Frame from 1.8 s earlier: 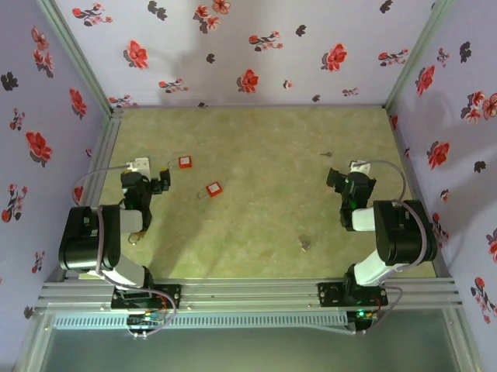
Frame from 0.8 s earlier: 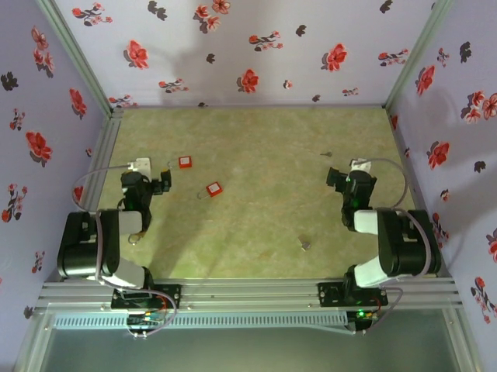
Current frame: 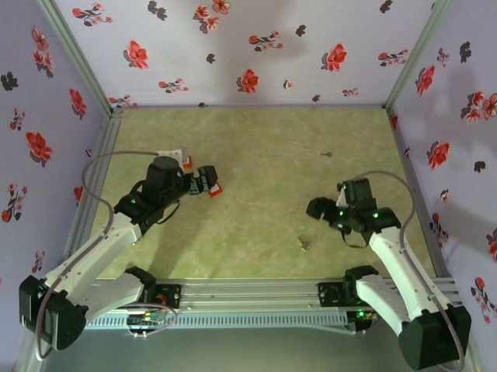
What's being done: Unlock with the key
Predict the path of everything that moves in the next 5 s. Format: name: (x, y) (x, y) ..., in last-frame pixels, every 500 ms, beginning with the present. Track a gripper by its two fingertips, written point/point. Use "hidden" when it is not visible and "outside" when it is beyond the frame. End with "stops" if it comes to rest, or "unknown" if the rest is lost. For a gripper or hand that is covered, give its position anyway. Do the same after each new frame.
small silver key with ring: (304, 244) (304, 244) (304, 244) (304, 244) (302, 242) (291, 210) (270, 179) (261, 175) (260, 180) (254, 171) (250, 164)
robot's left gripper: (187, 175)/(212, 170) (213, 197)/(237, 191) (215, 198)/(237, 191) (216, 200)/(237, 192) (220, 200)/(239, 192) (239, 190)/(255, 177) (257, 188)/(264, 166) (262, 185)/(262, 163) (261, 173)/(261, 171) (254, 166)/(254, 166) (251, 146)/(251, 145)
robot's right gripper: (310, 209)/(329, 219) (308, 246)/(319, 253) (306, 243)/(314, 248) (306, 245)/(309, 248) (305, 246)/(305, 246) (295, 216)/(296, 216) (274, 170)/(274, 170) (261, 174)/(261, 174) (264, 178)/(264, 178) (259, 173)/(266, 180) (256, 161)/(259, 172)

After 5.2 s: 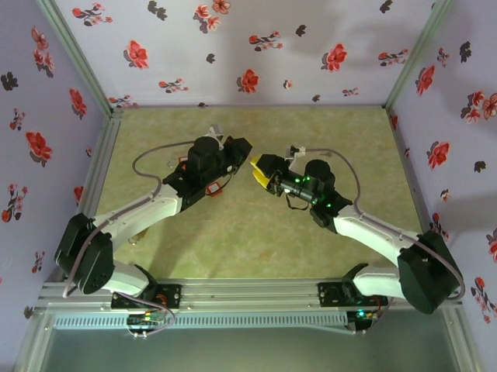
small silver key with ring: (249, 161) (250, 160) (251, 160) (261, 168) (272, 177) (274, 179) (273, 180) (274, 181) (273, 183) (263, 193) (260, 198)
red padlock with long shackle: (211, 190) (211, 190) (211, 190) (211, 190) (211, 190) (211, 190) (211, 190) (212, 190) (216, 187) (233, 194) (242, 198)
robot's left gripper: (251, 143)/(252, 143) (252, 142)/(252, 142) (249, 145)/(252, 142) (186, 155)/(212, 146) (201, 186)/(212, 201) (206, 181)/(215, 197) (209, 183)/(215, 194) (211, 187)/(214, 193) (221, 181)/(223, 189) (240, 190)/(240, 200) (246, 191)/(245, 201)
robot's right gripper: (252, 161)/(254, 171) (251, 162)/(252, 165) (252, 164)/(253, 166) (278, 170)/(279, 171) (277, 181)/(278, 182) (276, 183)/(277, 184) (276, 184)/(278, 185) (276, 183)/(278, 184) (275, 185)/(276, 186) (266, 197)/(267, 197) (265, 202)/(266, 202)

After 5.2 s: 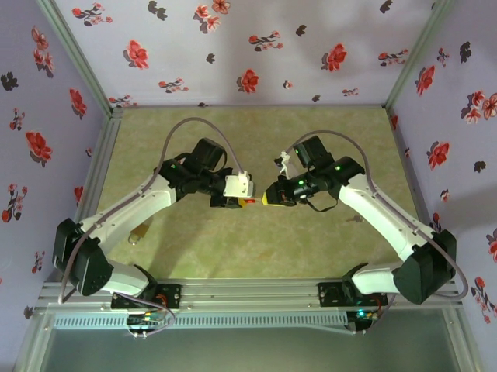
small silver key with ring: (260, 199) (260, 202) (259, 204) (260, 204) (266, 206) (272, 211) (271, 213) (272, 216) (273, 220) (274, 222) (279, 226)
red padlock with long shackle: (244, 199) (244, 203) (243, 205) (242, 206) (250, 208) (259, 211) (259, 212) (260, 215) (260, 219) (262, 222) (266, 226)
robot's left gripper: (247, 191)/(246, 202) (247, 196)/(246, 206) (247, 198)/(245, 208) (246, 197)/(245, 207) (254, 199)/(254, 210) (265, 208)/(264, 219) (263, 205)/(263, 215) (266, 209)/(264, 219) (265, 216)/(262, 226) (264, 219)/(261, 229) (269, 214)/(268, 224)
robot's right gripper: (265, 202)/(266, 202) (264, 205)/(265, 205) (262, 208)/(263, 209) (262, 206)/(263, 207) (268, 208)/(269, 209) (277, 219)/(278, 220) (273, 215)/(274, 216) (276, 221)/(278, 221) (275, 220)/(276, 220) (271, 222)/(273, 222) (277, 213)/(282, 216)

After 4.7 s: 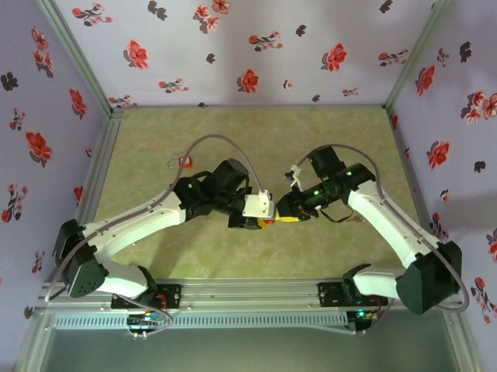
small silver key with ring: (276, 219) (280, 231) (276, 228) (276, 228) (275, 229) (273, 229) hidden hidden hidden (266, 155) (268, 155)
red padlock with long shackle: (264, 219) (267, 232) (263, 230) (263, 230) (262, 231) (260, 232) hidden (262, 210) hidden (267, 167) (269, 167)
robot's left gripper: (267, 213)/(266, 224) (269, 226)/(267, 236) (265, 224)/(264, 234) (265, 224)/(264, 234) (264, 224)/(263, 234) (262, 227)/(262, 236) (259, 218)/(259, 228) (261, 200)/(262, 209) (257, 181)/(261, 190) (266, 165)/(272, 171) (269, 169)/(275, 174)
robot's right gripper: (274, 215)/(278, 217) (278, 203)/(283, 205) (278, 216)/(283, 218) (275, 222)/(278, 224) (277, 225)/(277, 225) (270, 226)/(270, 226) (268, 220)/(268, 220) (269, 208)/(269, 208) (289, 182)/(294, 199) (279, 186)/(289, 197) (273, 184)/(281, 189)

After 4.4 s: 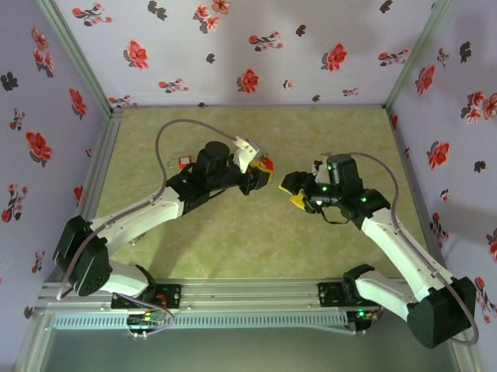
small silver key with ring: (265, 155) (267, 155) (270, 154) (273, 154) hidden hidden hidden (280, 232) stops
red padlock with long shackle: (266, 167) (268, 167) (271, 167) (273, 167) (267, 178) (262, 189) (266, 212) (264, 225) stops
robot's left gripper: (265, 165)/(271, 171) (268, 168)/(274, 173) (269, 169)/(276, 173) (274, 168)/(279, 171) (268, 167)/(274, 171) (253, 183)/(258, 190) (265, 212)/(268, 220) (262, 218)/(266, 234) (226, 178)/(246, 194) (197, 163)/(224, 171) (190, 165)/(218, 172)
robot's right gripper: (281, 185)/(291, 197) (273, 184)/(281, 189) (274, 183)/(280, 185) (275, 186)/(278, 187) (280, 191)/(286, 193) (298, 193)/(308, 198) (309, 195)/(318, 201) (306, 196)/(319, 204) (288, 206)/(305, 208) (261, 238)/(272, 224) (263, 240)/(272, 224)

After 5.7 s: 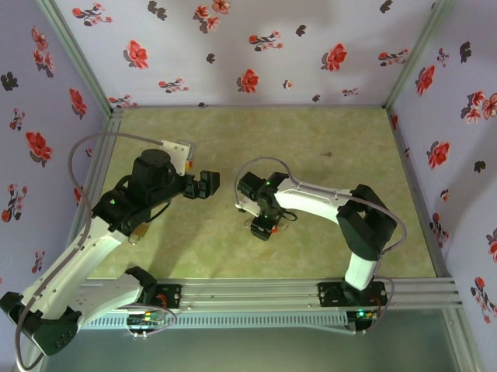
small silver key with ring: (283, 227) (283, 226) (283, 226) (285, 232) (294, 219) stops
red padlock with long shackle: (266, 226) (266, 226) (266, 226) (270, 225) (288, 208) (291, 204) stops
robot's left gripper: (189, 166)/(217, 173) (187, 165)/(215, 173) (186, 167)/(214, 174) (185, 166)/(213, 174) (186, 163)/(215, 171) (187, 163)/(215, 172) (187, 163)/(215, 172) (186, 160)/(215, 169) (200, 156)/(227, 164) (208, 154)/(234, 163) (212, 164)/(236, 169)
robot's right gripper: (263, 234)/(272, 218) (267, 235)/(274, 216) (267, 234)/(273, 217) (272, 232)/(276, 223) (285, 214)/(293, 210) (288, 211)/(297, 209) (284, 211)/(299, 210) (284, 195)/(303, 196) (322, 179)/(342, 186) (355, 204)/(370, 216) (361, 212)/(369, 220)

